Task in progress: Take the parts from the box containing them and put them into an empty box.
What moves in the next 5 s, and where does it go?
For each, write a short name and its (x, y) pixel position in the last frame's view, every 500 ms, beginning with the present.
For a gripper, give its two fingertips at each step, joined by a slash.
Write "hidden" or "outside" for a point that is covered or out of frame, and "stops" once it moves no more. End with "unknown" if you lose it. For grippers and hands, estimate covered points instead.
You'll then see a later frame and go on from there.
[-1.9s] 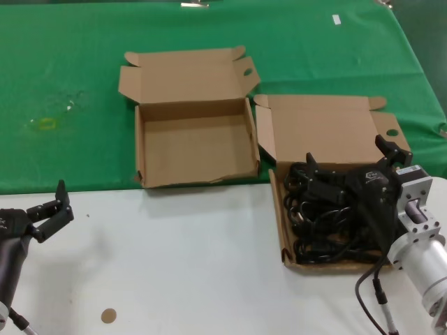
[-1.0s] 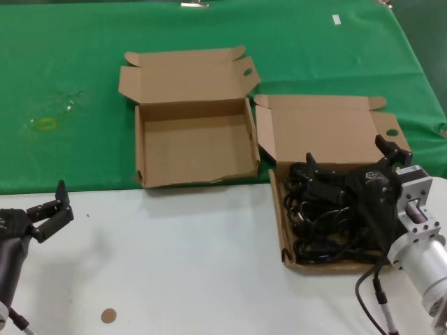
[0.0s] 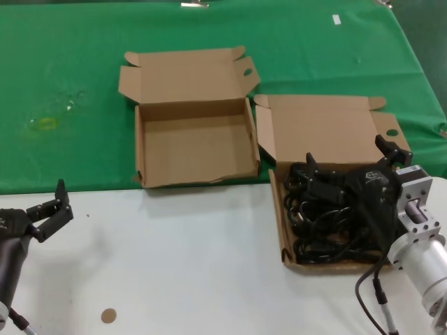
bundled black power cord: (339, 213) (339, 213) (339, 213) (339, 213) (339, 213) (339, 213) (339, 213) (339, 209) (340, 202) (321, 186) (272, 154)
robot's left gripper: outside/(63, 182) outside/(58, 179) (6, 177)/(46, 175) (18, 174)/(36, 173) (24, 173)/(30, 173) stops
robot's right gripper: (312, 158)/(378, 141) (311, 158)/(378, 140) (312, 154)/(377, 126) (323, 174)/(369, 116) (352, 239)/(360, 166) (367, 251)/(356, 183) (361, 232)/(351, 175) (356, 218)/(350, 186) (357, 212)/(354, 197) (340, 185)/(338, 172) (282, 153)/(280, 141)

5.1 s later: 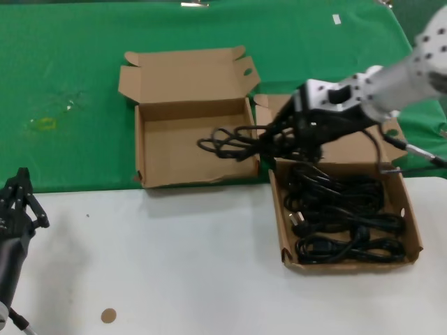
bundled black power cord: (259, 146) (221, 133) (201, 123) (197, 122) (199, 130) stops
robot's left gripper: (24, 173)/(29, 173) (24, 173)/(29, 173) (24, 173)/(29, 173) (24, 173)/(29, 173) (24, 173)/(29, 173) (24, 173)/(30, 173) (20, 174)/(34, 173) (6, 177)/(46, 175) outside/(58, 179) outside/(62, 181) outside/(63, 182)
robot's right gripper: (266, 150)/(264, 137) (222, 139)/(220, 128) (202, 125)/(201, 114) (202, 122)/(201, 110) (200, 124)/(199, 103) (201, 131)/(199, 92) (184, 154)/(188, 98) (167, 169)/(189, 111) (181, 168)/(220, 119) (224, 163)/(276, 129) (289, 161)/(351, 140)

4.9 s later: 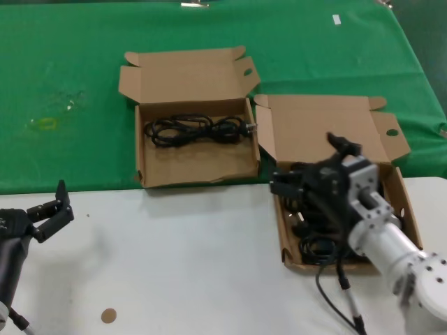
robot's right gripper: (270, 161)/(330, 137) (310, 160)/(375, 144) stops

